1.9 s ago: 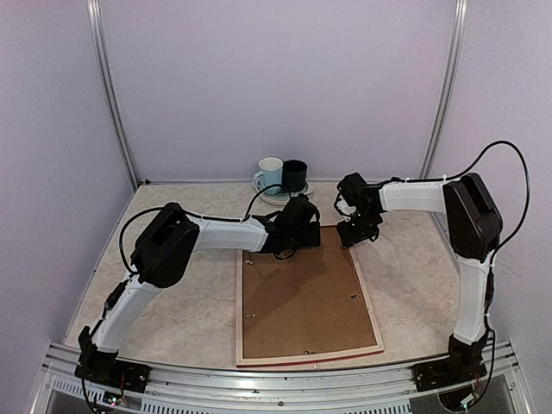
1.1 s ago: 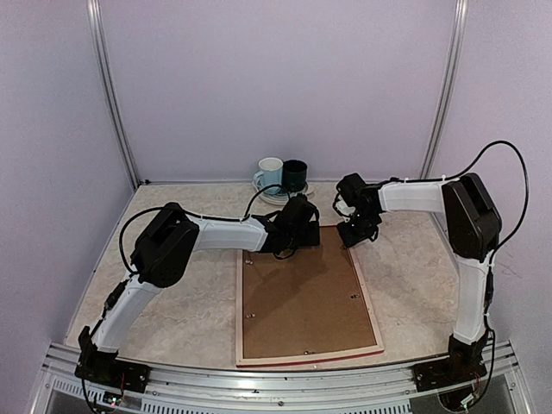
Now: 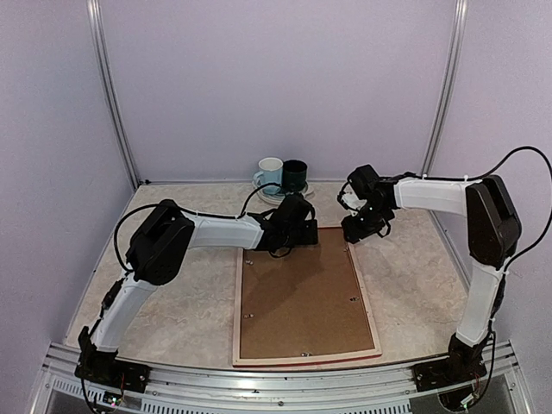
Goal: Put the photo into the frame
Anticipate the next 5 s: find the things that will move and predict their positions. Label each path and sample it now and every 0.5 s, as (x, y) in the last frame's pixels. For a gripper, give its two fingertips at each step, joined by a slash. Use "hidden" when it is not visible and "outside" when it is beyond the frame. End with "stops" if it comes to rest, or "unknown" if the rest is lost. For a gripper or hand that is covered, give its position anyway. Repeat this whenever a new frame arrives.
robot's left gripper: (294, 232)/(315, 231) (292, 220)/(322, 222) (310, 234)/(333, 237) (314, 240)/(334, 241) (315, 237)/(334, 237) (311, 236)/(329, 234) (309, 235)/(328, 233) (293, 217)/(320, 218) (230, 252)/(264, 257) (218, 250)/(249, 249) (222, 261)/(252, 259)
robot's right gripper: (347, 239)/(360, 233) (347, 252)/(365, 245) (347, 242)/(367, 236) (346, 241)/(363, 238) (346, 244)/(364, 240) (348, 247)/(365, 242) (348, 250)/(366, 244) (348, 250)/(366, 244) (352, 262)/(369, 257) (350, 267)/(365, 263) (351, 269)/(364, 265)

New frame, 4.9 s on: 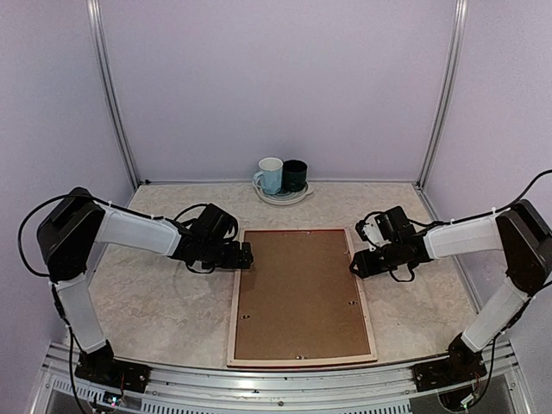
robot's left gripper: (222, 261)/(252, 259) (224, 260)/(251, 259) (225, 260)/(251, 259) (226, 261)/(250, 262) (229, 260)/(251, 262) (232, 261)/(251, 263) (234, 262)/(250, 264) (236, 263)/(246, 264) (236, 263)/(243, 264) (230, 262)/(244, 264) (226, 253)/(246, 256)

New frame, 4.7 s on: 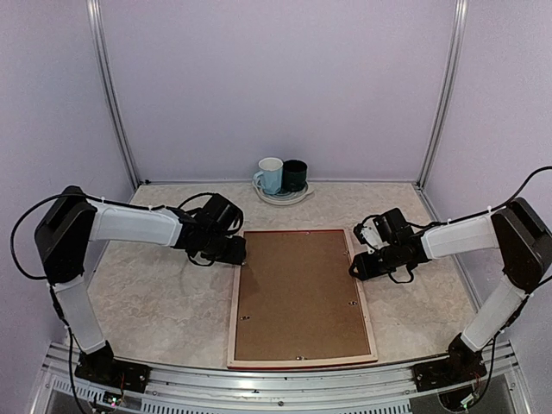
robot's left gripper: (227, 254)/(245, 256) (223, 262)/(248, 267) (220, 272)/(252, 280) (215, 280)/(248, 288) (256, 243)/(289, 249) (270, 255)/(301, 261) (272, 258)/(304, 263) (275, 256)/(307, 259) (274, 256)/(306, 257) (273, 250)/(305, 253) (255, 246)/(290, 251)
robot's right gripper: (351, 271)/(362, 268) (349, 270)/(364, 267) (349, 255)/(372, 250) (352, 258)/(372, 256) (346, 245)/(362, 246) (345, 248)/(360, 250) (343, 249)/(355, 252) (347, 250)/(352, 252) (347, 251)/(352, 252) (332, 240)/(355, 244) (335, 236)/(365, 234)

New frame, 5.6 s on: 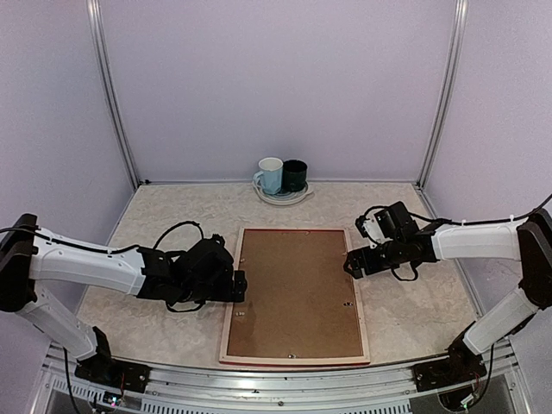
robot's left gripper: (211, 284)/(246, 285) (212, 302)/(243, 303) (212, 308)/(242, 310) (215, 308)/(242, 310) (215, 310)/(241, 312) (214, 310)/(241, 312) (219, 310)/(244, 313) (222, 313)/(242, 315) (225, 314)/(241, 315) (227, 315)/(236, 316) (226, 315)/(234, 316)

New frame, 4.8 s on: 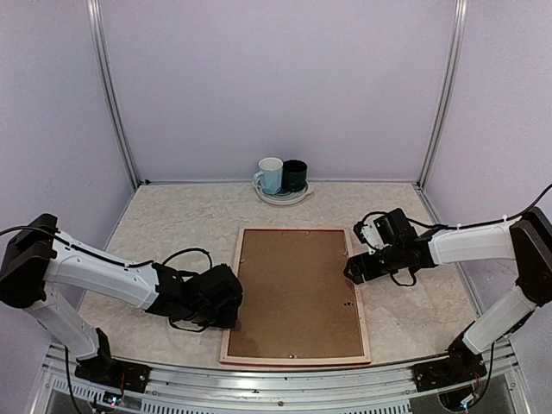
wooden picture frame with brown backing: (295, 292) (294, 292) (293, 292) (293, 292) (293, 292) (292, 292) (288, 289) (279, 274) stops
robot's left gripper: (227, 315)/(235, 316) (222, 314)/(233, 315) (224, 290)/(251, 293) (276, 286)/(303, 292) (285, 296)/(310, 305) (233, 268)/(260, 272) (203, 281)/(230, 283) (205, 275)/(231, 277) (242, 268)/(268, 271) (275, 278)/(300, 284) (280, 284)/(303, 290)
robot's right gripper: (345, 273)/(368, 265) (345, 275)/(369, 267) (344, 276)/(367, 269) (347, 291)/(370, 285) (348, 287)/(362, 284) (348, 279)/(354, 279) (341, 270)/(346, 270) (333, 256)/(337, 256) (329, 256)/(339, 259) (327, 262)/(339, 263) (327, 269)/(340, 269)

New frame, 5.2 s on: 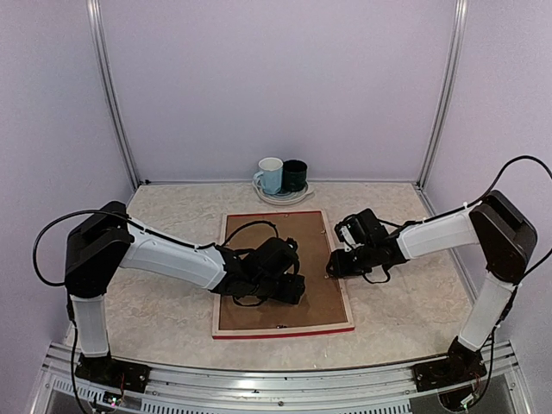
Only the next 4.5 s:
robot's left gripper: (280, 284)/(304, 290) (280, 285)/(304, 290) (282, 284)/(306, 289) (282, 284)/(306, 289) (282, 284)/(306, 289) (283, 285)/(306, 289) (286, 285)/(309, 290) (278, 271)/(306, 277) (218, 244)/(252, 242) (208, 262)/(238, 257)
robot's right gripper: (327, 270)/(339, 270) (327, 275)/(339, 274) (328, 277)/(340, 276) (331, 279)/(340, 277) (331, 280)/(341, 277) (333, 280)/(341, 278) (335, 278)/(341, 276) (328, 276)/(351, 269) (337, 267)/(362, 265) (333, 274)/(356, 273)

